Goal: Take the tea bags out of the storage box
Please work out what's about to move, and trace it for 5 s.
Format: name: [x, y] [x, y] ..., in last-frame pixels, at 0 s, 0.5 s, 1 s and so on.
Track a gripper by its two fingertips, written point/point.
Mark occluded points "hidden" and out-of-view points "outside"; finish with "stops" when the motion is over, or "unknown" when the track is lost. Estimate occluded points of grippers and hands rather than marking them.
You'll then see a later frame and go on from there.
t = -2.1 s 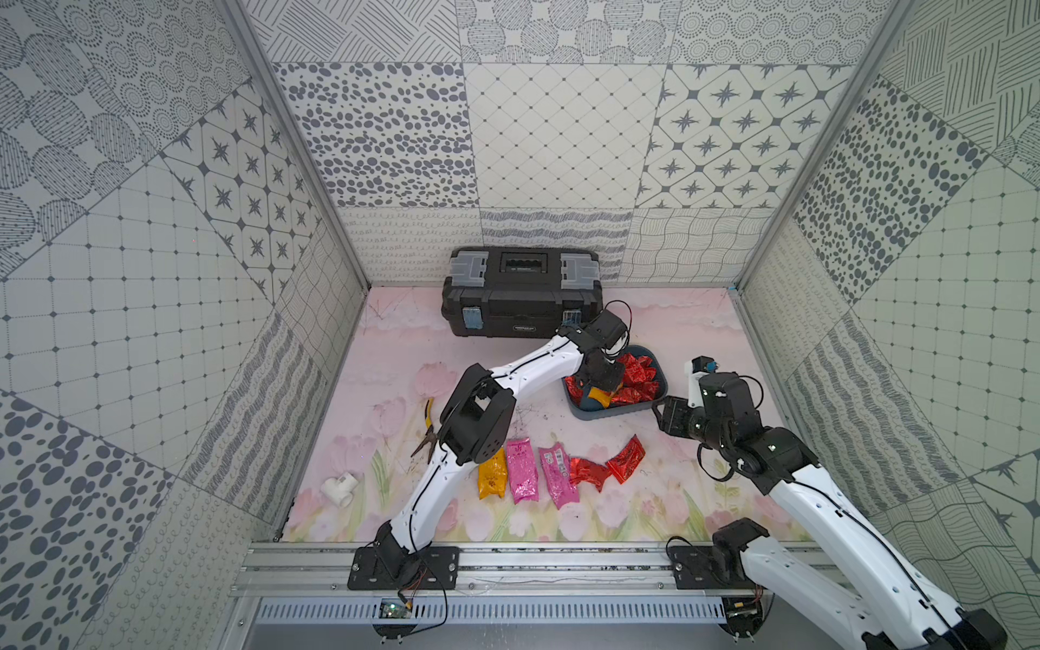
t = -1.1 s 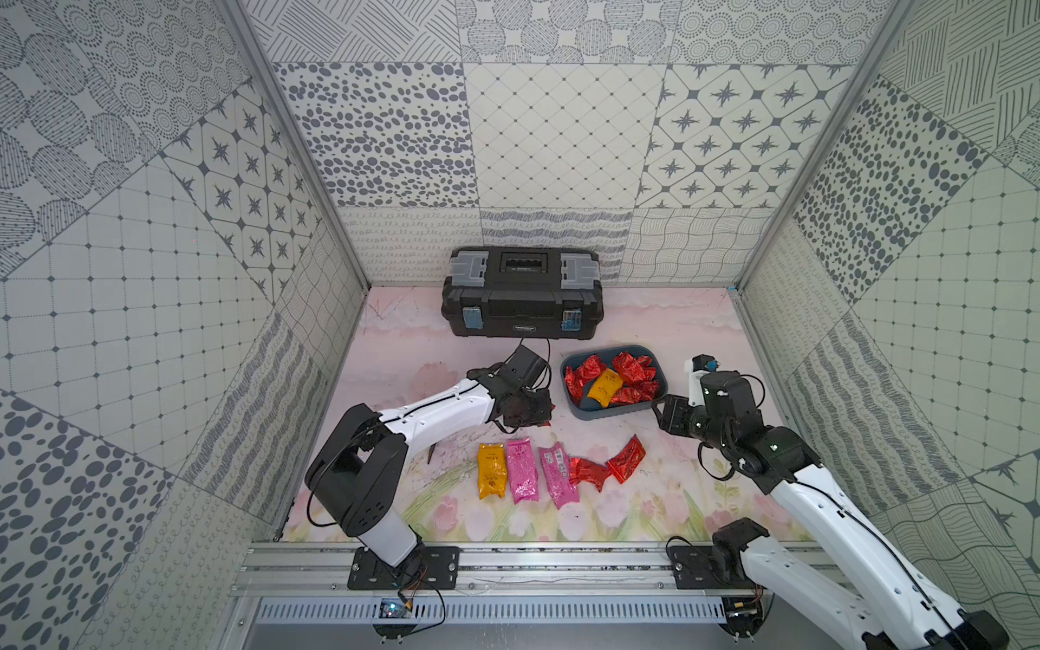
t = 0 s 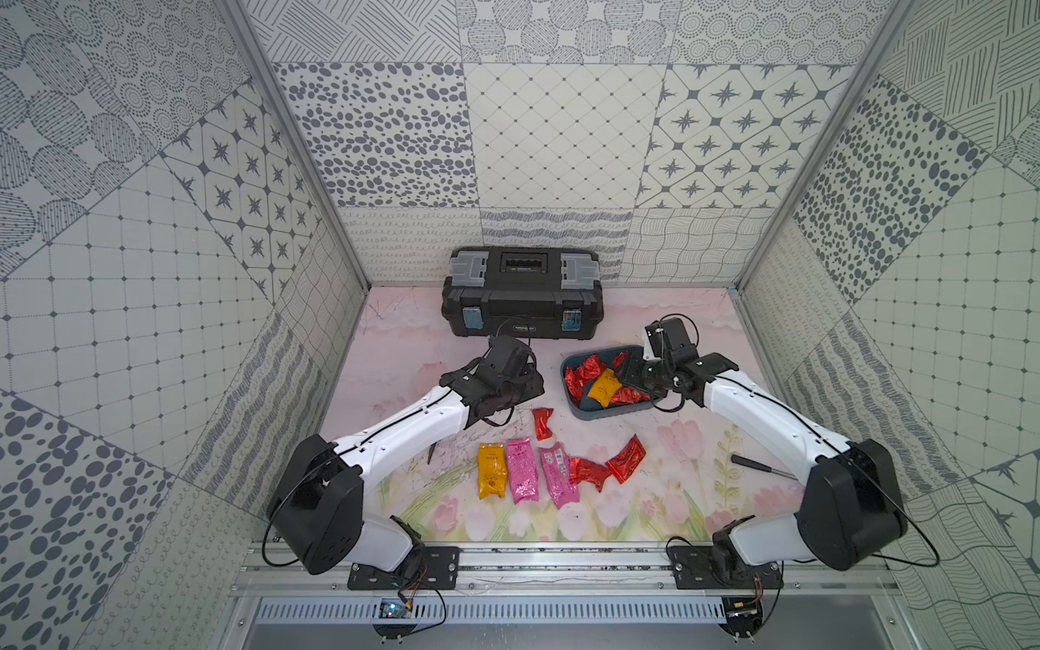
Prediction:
red tea bag: [590, 369] [590, 369] [588, 368] [587, 362] [600, 353] [561, 406] [559, 423] stops
left gripper: [535, 396]/[543, 385] [524, 398]/[533, 387] [518, 400]/[526, 388] [512, 402]/[520, 390] [507, 406]/[515, 396] [501, 411]/[509, 401] [498, 414]/[506, 404] [501, 412]/[510, 400] [510, 407]/[518, 391] stops
right gripper: [621, 367]/[624, 382] [596, 361]/[601, 375] [592, 362]/[596, 375] [594, 362]/[597, 368] [608, 356]/[609, 362] [568, 399]/[572, 405] [559, 410]/[570, 418] [579, 386]/[590, 393] [583, 370]/[596, 376] [570, 364]/[582, 372] [572, 366]/[580, 371]

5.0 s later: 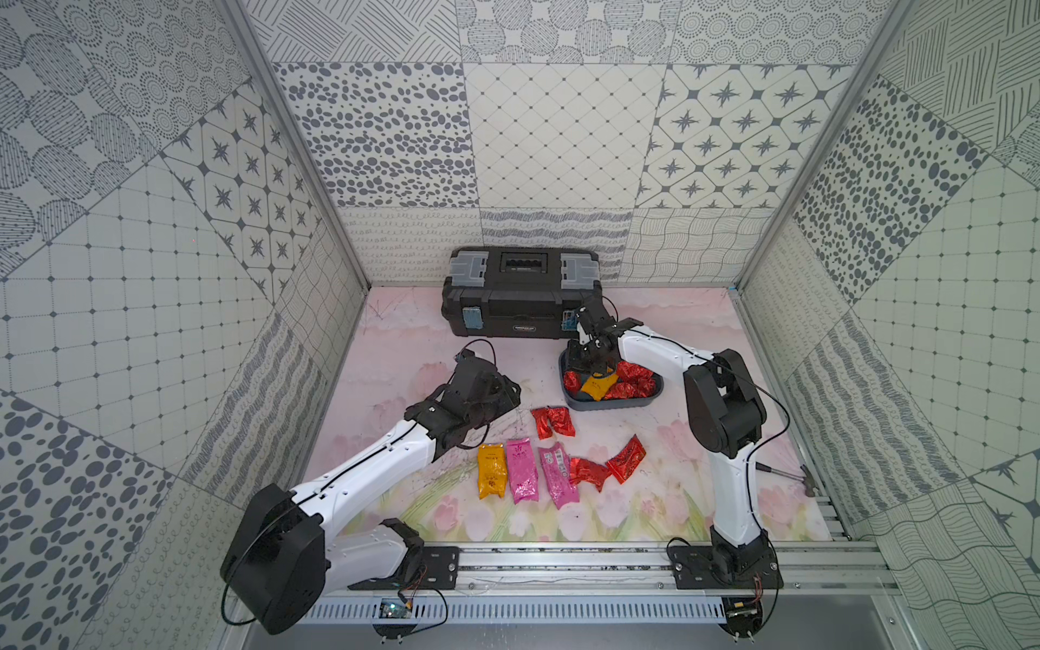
red tea bag: [572, 379] [575, 369] [552, 379] [550, 383] [544, 382] [526, 400] [515, 415] [505, 421] stops
red tea bag: [644, 385] [644, 385] [644, 385] [644, 385] [644, 385] hidden hidden [644, 388] [644, 388] [642, 389] [626, 406]
left gripper: [515, 405]/[522, 388] [525, 400]/[531, 382] [549, 392]/[544, 369] [545, 394]/[542, 380] [538, 397]/[536, 388] [523, 415]/[523, 407] [514, 423]/[517, 414] [509, 409]/[515, 396] stops
right gripper: [572, 367]/[580, 372] [577, 356]/[582, 361] [556, 361]/[561, 366] [550, 365]/[557, 371] [569, 360]/[575, 371] [610, 368]/[617, 382] [629, 376]/[636, 389] [636, 380]/[646, 390] [640, 378]/[649, 385] [642, 375]/[647, 379] [630, 395]/[635, 399]

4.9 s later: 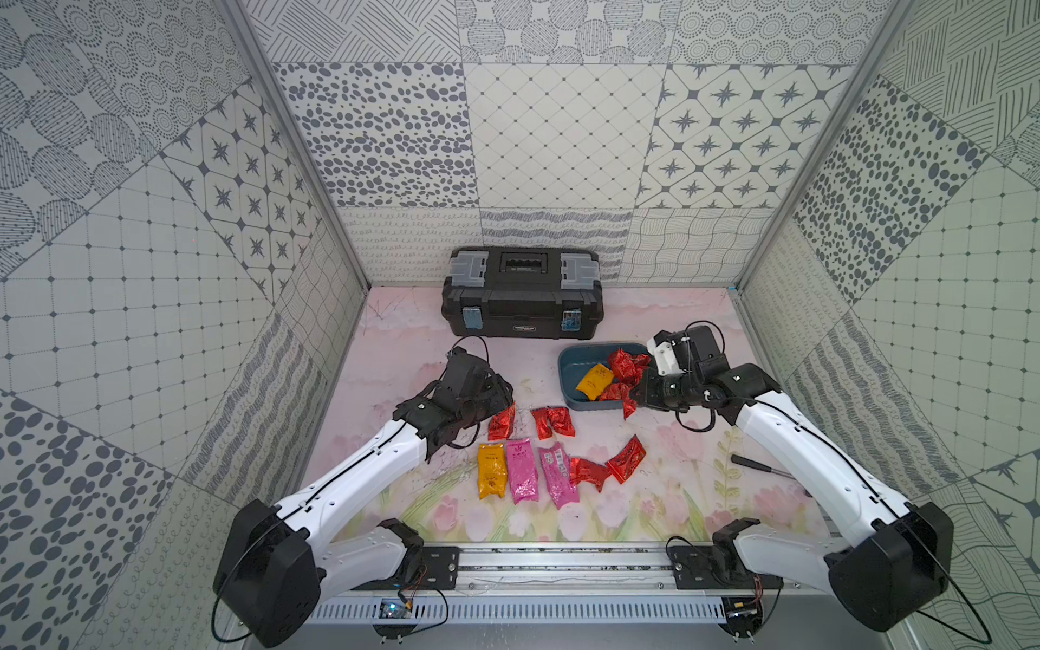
blue storage box: [609, 375] [609, 375] [609, 375] [610, 375] [610, 375] [611, 375] [611, 375] [622, 380] stops
red tea bag: [629, 401] [608, 439] stops
left gripper: [505, 405]/[514, 390] [510, 403]/[517, 387] [516, 403]/[522, 387] [532, 400]/[538, 385] [551, 391]/[557, 379] [563, 385]/[570, 376] [561, 387]/[567, 380] [570, 388]/[577, 382] stops
right gripper: [634, 390]/[639, 395] [606, 426]/[613, 429] [597, 425]/[609, 430] [607, 388]/[615, 399] [614, 363]/[625, 373] [617, 348]/[628, 358] [615, 349]/[626, 359] [622, 349]/[632, 357] [633, 356]/[643, 365] stops

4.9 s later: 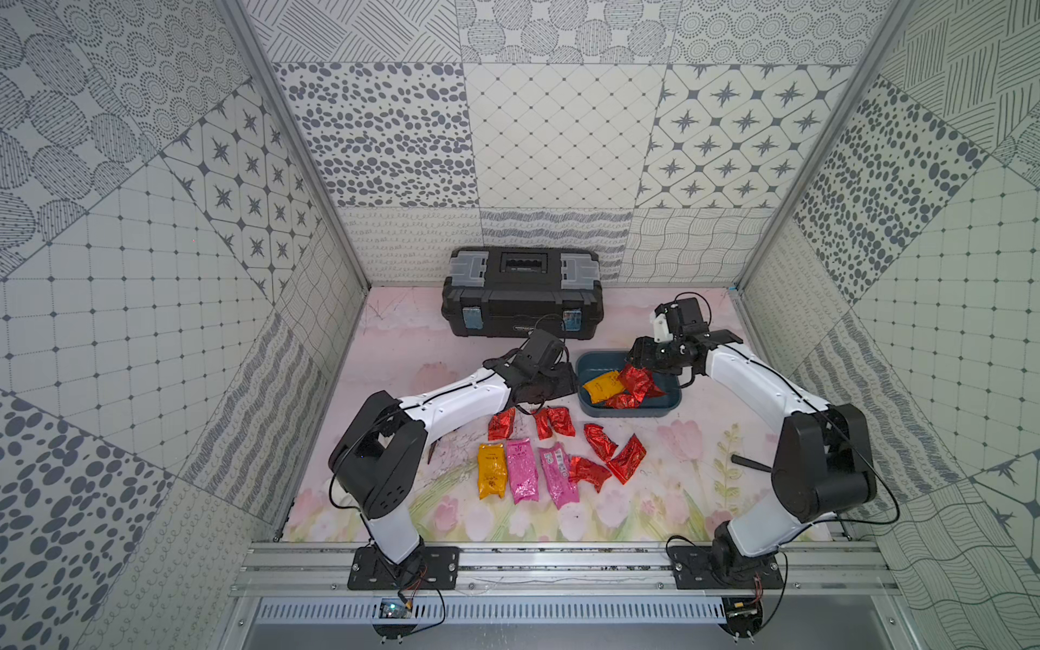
red tea bag: [634, 379] [629, 376] [628, 371] [629, 364] [597, 361] [580, 362] [569, 362] [551, 366] [536, 387] stops
yellow tea bag: [603, 387] [602, 380] [600, 375] [598, 372] stops
left gripper: [570, 392]/[577, 379] [573, 392]/[578, 377] [573, 389]/[576, 372] [572, 383]/[572, 364] [576, 373]/[570, 353] [569, 369]/[567, 353] [560, 366]/[560, 357] [544, 368]/[545, 360] [533, 384]/[538, 377] [527, 378]/[531, 369] [521, 373]/[524, 361]
right gripper: [630, 356]/[637, 367] [633, 367]/[638, 377] [635, 368]/[639, 375] [637, 361]/[640, 367] [606, 360]/[607, 366] [586, 361]/[589, 369] [593, 358]/[600, 370] [625, 353]/[630, 366] [628, 354]/[633, 369] [615, 355]/[620, 367] [603, 356]/[606, 366]

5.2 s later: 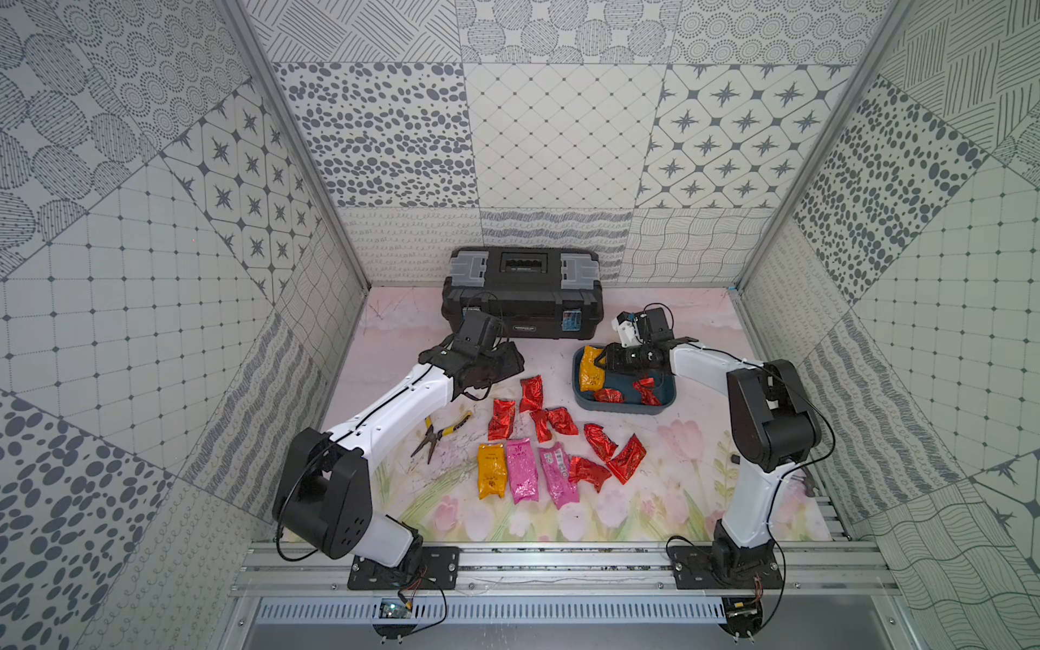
yellow tea bag: [591, 367] [588, 366] [591, 346] [512, 385] [483, 408] [467, 424] [454, 424] stops
left gripper: [518, 370]/[522, 357] [512, 372]/[515, 357] [492, 385]/[496, 372] [459, 405]/[463, 392] [443, 420]/[448, 407] [433, 431]/[438, 418] [431, 436]/[437, 423] [445, 423]/[451, 409] [484, 391]/[487, 374] [532, 382]/[534, 365] [552, 379]/[554, 363]
right gripper: [598, 356]/[601, 366] [598, 359]/[600, 366] [601, 341]/[603, 348] [520, 378]/[522, 384] [490, 398]/[493, 405] [473, 412]/[478, 419] [465, 407]/[473, 418] [493, 383]/[501, 398] [593, 354]/[600, 368] [601, 373]/[613, 383] [606, 381]/[614, 387]

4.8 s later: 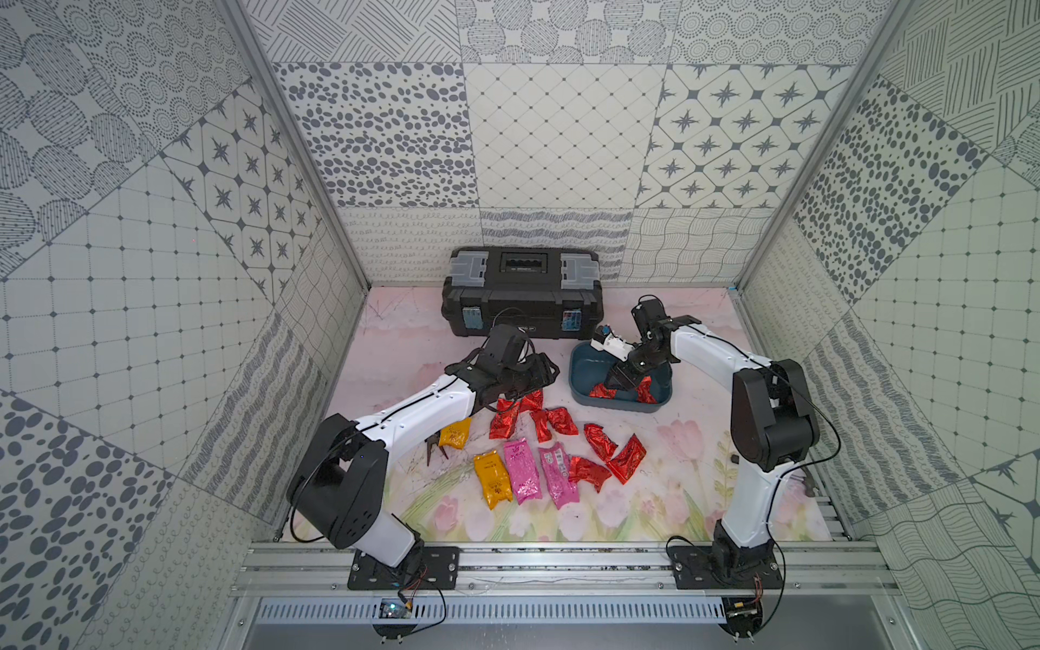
small red tea bag: [603, 390] [600, 388] [598, 380] [555, 384] stops
left gripper: [552, 380]/[554, 364] [552, 377]/[553, 360] [547, 371]/[548, 355] [514, 387]/[518, 373] [488, 403]/[492, 392] [490, 402]/[495, 390] [532, 381]/[532, 367] [571, 364]/[578, 352] [580, 363]/[588, 355] stops
right gripper: [606, 382]/[616, 388] [605, 380]/[612, 386] [606, 373]/[611, 378] [564, 379]/[568, 385] [554, 382]/[561, 392] [558, 375]/[567, 388] [613, 352]/[620, 366] [650, 357]/[654, 372] [664, 360]/[668, 374] [662, 363]/[667, 376] [655, 373]/[662, 383]

